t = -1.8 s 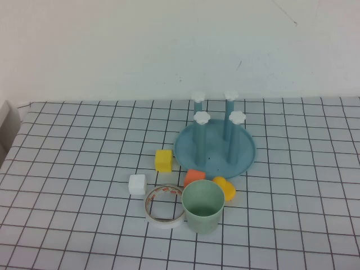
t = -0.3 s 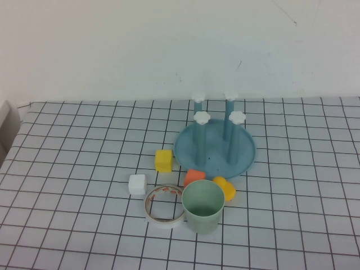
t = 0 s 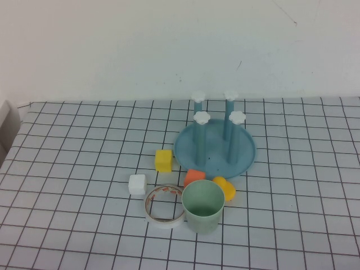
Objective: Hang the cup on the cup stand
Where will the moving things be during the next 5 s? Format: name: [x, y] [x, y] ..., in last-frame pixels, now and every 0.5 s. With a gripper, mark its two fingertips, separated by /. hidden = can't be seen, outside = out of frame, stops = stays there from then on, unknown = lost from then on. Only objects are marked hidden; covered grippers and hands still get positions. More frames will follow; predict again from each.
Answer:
pale green cup: [203, 206] [203, 206] [203, 206] [203, 206] [203, 206] [203, 206] [203, 206] [204, 206] [205, 206] [204, 181] [192, 151]
robot's left gripper: outside outside outside outside [12, 254]/[12, 254] [46, 182]/[46, 182] [147, 176]/[147, 176] [180, 176]/[204, 194] [190, 198]/[199, 204] [196, 180]/[196, 180] [178, 132]/[179, 132]

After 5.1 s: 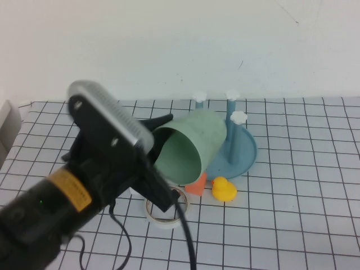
pale green cup: [190, 146] [186, 102] [190, 104] [193, 109] [197, 117] [201, 120] [205, 123] [208, 99] [209, 74] [207, 77] [204, 80]
robot's left gripper: [176, 124]/[177, 125] [164, 82]/[165, 83] [169, 85]/[170, 85] [171, 87]/[172, 87] [182, 102]/[183, 102] [183, 100]/[184, 101] [186, 101]/[187, 101] [174, 94]/[190, 105] [140, 110]/[168, 127] [147, 198]/[147, 199] [95, 242]/[95, 242]
robot's right gripper: outside outside [354, 169]/[356, 202] [341, 158]/[345, 194] [296, 94]/[296, 134] [215, 93]/[226, 129] [200, 81]/[212, 117] [193, 93]/[204, 123] [203, 33]/[228, 34] [194, 50]/[219, 39] [190, 58]/[214, 47]

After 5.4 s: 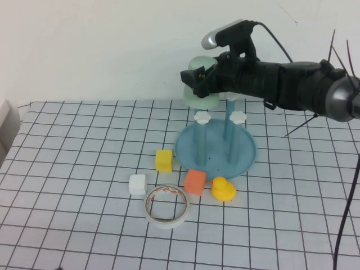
pale green cup: [202, 83] [199, 108] [198, 114] stops
robot's right gripper: [185, 76]/[208, 65] [184, 74]/[208, 63] [194, 13]/[195, 13] [233, 12]/[233, 11] [344, 126]/[345, 125] outside outside outside outside stops

